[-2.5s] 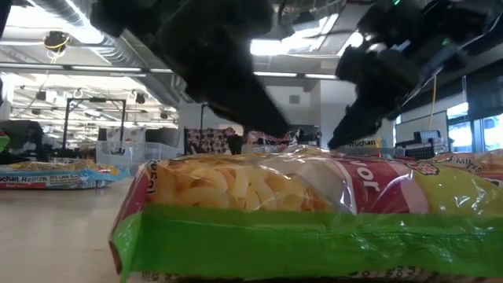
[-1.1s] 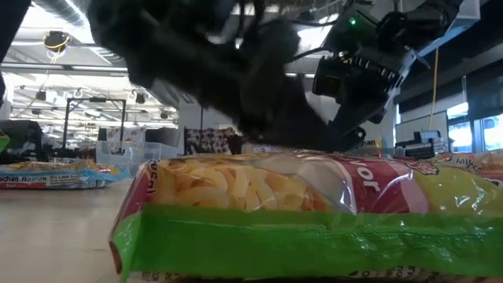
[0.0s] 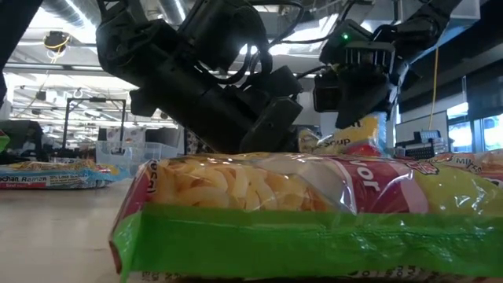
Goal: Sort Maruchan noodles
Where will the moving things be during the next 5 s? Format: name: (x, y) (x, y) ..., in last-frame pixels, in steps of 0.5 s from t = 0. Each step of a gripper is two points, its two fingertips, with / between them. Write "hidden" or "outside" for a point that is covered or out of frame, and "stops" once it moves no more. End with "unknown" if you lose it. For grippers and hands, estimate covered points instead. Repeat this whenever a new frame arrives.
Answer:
blue and yellow ramen packet: (344, 147) (340, 151) (336, 156) (331, 155) (326, 153) (334, 141) (350, 121) (363, 111) (363, 139) (360, 156) (362, 160)
robot's left gripper: (318, 196)/(326, 196) (319, 194)/(327, 195) (319, 187)/(326, 187) (288, 176)/(291, 178) (278, 143)/(281, 142) stops
robot's right gripper: (333, 128)/(334, 166) (321, 150)/(327, 181) (320, 158)/(321, 171) (319, 159)/(319, 167) (315, 155)/(314, 159) (321, 133)/(321, 136) (354, 97)/(354, 98) (361, 107)/(361, 106) (360, 137)/(360, 136) (356, 154)/(356, 154) (364, 150)/(365, 150)

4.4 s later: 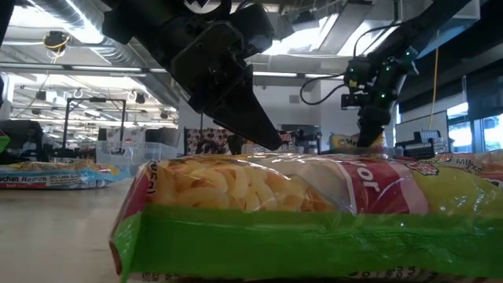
robot's left gripper: (277, 145)/(279, 144) (277, 145)/(279, 144) (284, 136)/(287, 134) (196, 103)/(198, 96) (78, 112)/(86, 113) (46, 161)/(56, 165) (136, 163)/(135, 165) (219, 173)/(218, 173) (270, 172)/(271, 173) (243, 155)/(241, 154) (244, 214)/(244, 221)
robot's right gripper: (357, 152)/(357, 152) (361, 155)/(361, 154) (372, 119)/(374, 123) (343, 72)/(340, 78) (337, 78)/(332, 85) (337, 93)/(327, 111) (346, 101)/(335, 120) (352, 99)/(342, 122) (311, 101)/(312, 128) (293, 154)/(301, 185) (287, 163)/(296, 199)

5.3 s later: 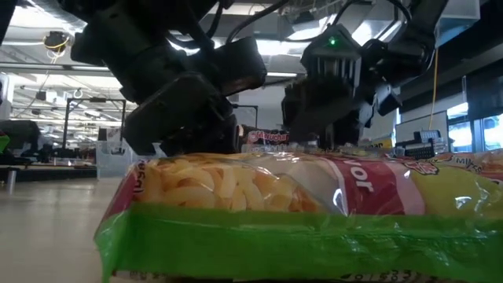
blue and yellow ramen packet: (326, 164) (338, 141) (349, 118) (361, 96) (372, 96) (372, 117) (373, 129) (376, 132) (377, 142) (372, 151) (370, 157)
robot's left gripper: (252, 212)/(252, 218) (256, 209)/(257, 215) (236, 166)/(235, 168) (234, 160)/(233, 162) (238, 156)/(239, 158) (241, 155)/(242, 156) stops
robot's right gripper: (284, 142)/(289, 186) (289, 142)/(289, 172) (306, 116)/(304, 133) (347, 91)/(346, 97) (363, 97)/(363, 96) (364, 121)/(363, 122) (365, 133)/(363, 134) (369, 134)/(366, 134) (377, 149)/(373, 150) (372, 157)/(369, 157) (366, 167)/(364, 167)

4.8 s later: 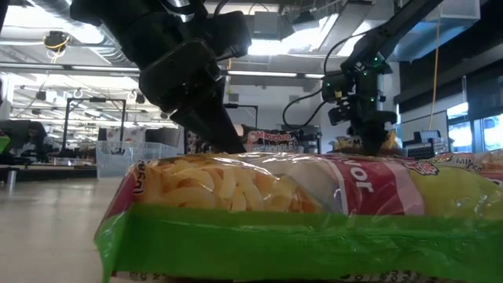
pink and green lime chili shrimp ramen packet: (303, 219) (303, 219) (303, 219) (303, 219) (303, 219) (303, 219) (291, 201) (289, 190) (289, 190) (295, 190) (295, 190)
robot's left gripper: (241, 152)/(243, 154) (243, 152)/(245, 153) (243, 151)/(245, 152) (265, 117)/(269, 111) (267, 74)/(272, 53) (216, 47)/(208, 6) (192, 102)/(183, 81) (231, 109)/(236, 97) (260, 157)/(270, 153) (258, 178)/(268, 177) (259, 176)/(270, 175)
robot's right gripper: (366, 166)/(364, 166) (369, 161)/(367, 161) (363, 93)/(363, 105) (389, 75)/(379, 97) outside outside/(346, 16) (292, 182)/(287, 180) (324, 117)/(322, 116) (340, 135)/(340, 138) (335, 142)/(339, 174) (302, 158)/(314, 207)

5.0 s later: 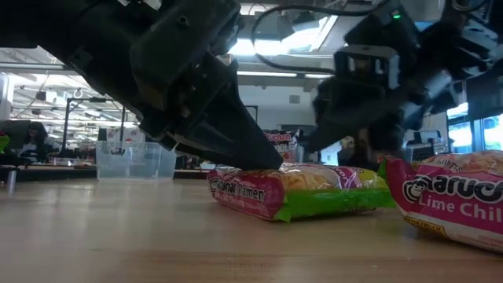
pink and green lime chili shrimp ramen packet: (297, 190) (272, 187) (260, 182) (240, 166) (212, 133) (210, 148) (215, 177) (214, 202) (231, 199) (248, 195) (259, 193)
robot's left gripper: (259, 176)/(270, 175) (259, 175)/(269, 173) (248, 129)/(252, 116) (229, 48)/(231, 27) (217, 49)/outside (194, 60)/outside (197, 126)/(196, 81) (142, 160)/(129, 117) (118, 215)/(108, 199) (163, 202)/(164, 201) (148, 154)/(150, 141)
robot's right gripper: (306, 159)/(318, 207) (267, 142)/(274, 190) (266, 142)/(265, 155) (248, 116)/(248, 116) (229, 82)/(229, 82) (214, 53)/(214, 53) (215, 56)/(215, 56) (285, 148)/(284, 149) (295, 182)/(293, 183) (323, 178)/(318, 175) (318, 149)/(314, 155)

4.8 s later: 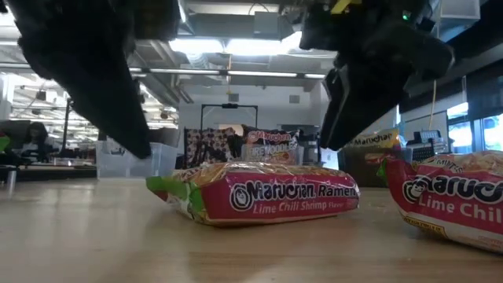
pink and green lime chili shrimp ramen packet: (258, 193) (260, 193) (278, 193) (278, 183) (269, 144) (264, 135) (250, 132) (235, 130) (223, 123) (206, 118) (186, 113)
robot's left gripper: (147, 156)/(145, 143) (165, 201)/(172, 196) (182, 217)/(193, 222) (194, 211)/(206, 215) (205, 191)/(219, 192) (189, 164)/(194, 155) (194, 73)/(199, 38) (213, 124)/(222, 92) (212, 141)/(218, 123) (210, 142)/(211, 132) (163, 106)/(161, 99)
robot's right gripper: (325, 149)/(319, 146) (322, 160)/(321, 176) (324, 149)/(325, 185) (299, 156)/(301, 203) (274, 68)/(263, 117) (273, 114)/(268, 131) (261, 122)/(257, 133) (247, 110)/(244, 119) (223, 103)/(223, 111) (221, 95)/(222, 113) (293, 81)/(284, 107)

